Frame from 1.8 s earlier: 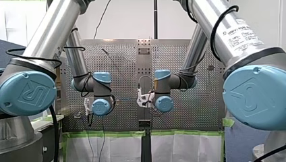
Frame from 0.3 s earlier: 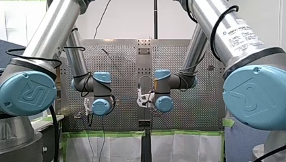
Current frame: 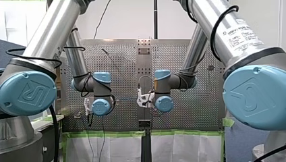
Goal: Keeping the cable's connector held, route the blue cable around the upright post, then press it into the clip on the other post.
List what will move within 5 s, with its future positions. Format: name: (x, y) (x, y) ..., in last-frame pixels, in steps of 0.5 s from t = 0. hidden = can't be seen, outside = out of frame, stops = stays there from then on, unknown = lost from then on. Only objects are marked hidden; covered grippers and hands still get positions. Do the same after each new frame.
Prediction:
robot's right gripper: (153, 95) (153, 95) (153, 95) (153, 95) (153, 95) (153, 95) (153, 95) (153, 95) (154, 101) (157, 114) (156, 106)

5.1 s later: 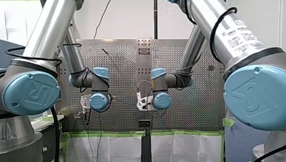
thin blue cable with connector: (104, 115) (104, 107) (103, 100) (99, 94) (94, 88) (89, 82) (87, 82) (85, 85) (84, 89) (84, 93) (87, 97)
robot's left gripper: (109, 97) (109, 83) (108, 68) (104, 53) (98, 36) (97, 27) (95, 30) (94, 41) (97, 48) (97, 54) (99, 57)
robot's right gripper: (154, 102) (148, 84) (145, 64) (144, 51) (141, 44) (139, 35) (137, 35) (135, 39) (136, 39) (135, 50) (135, 67)

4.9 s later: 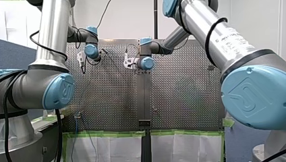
thin blue cable with connector: (85, 96) (93, 99) (106, 98) (107, 98) (107, 98) (107, 97) stops
robot's left gripper: (99, 57) (100, 60) (104, 67) stops
robot's right gripper: (134, 63) (136, 74) (136, 82) (138, 96) (139, 109) (141, 121) (145, 126) (148, 133) (153, 130) (156, 120) (160, 116)

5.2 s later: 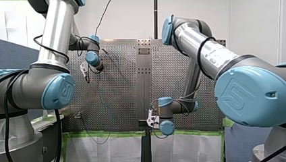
robot's left gripper: (102, 67) (101, 67) (100, 68) (100, 68) (99, 68) (98, 63) (96, 61) (96, 62) (94, 59) (95, 55) (96, 54)
robot's right gripper: (164, 118) (170, 122) (172, 130) (169, 126) (169, 123) stops

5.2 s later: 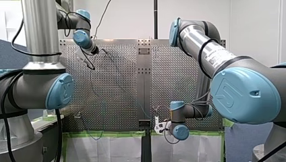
robot's left gripper: (96, 50) (93, 44) (93, 42) (97, 37) (99, 39) (100, 42) (100, 42) (100, 42) (104, 42) (115, 50) (121, 52)

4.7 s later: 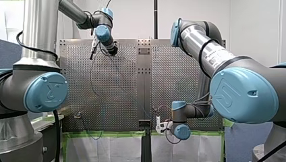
robot's left gripper: (116, 52) (122, 52) (117, 53) (118, 58) (117, 56) (118, 61) (117, 66) (117, 69) (118, 78) (120, 84) (125, 94)

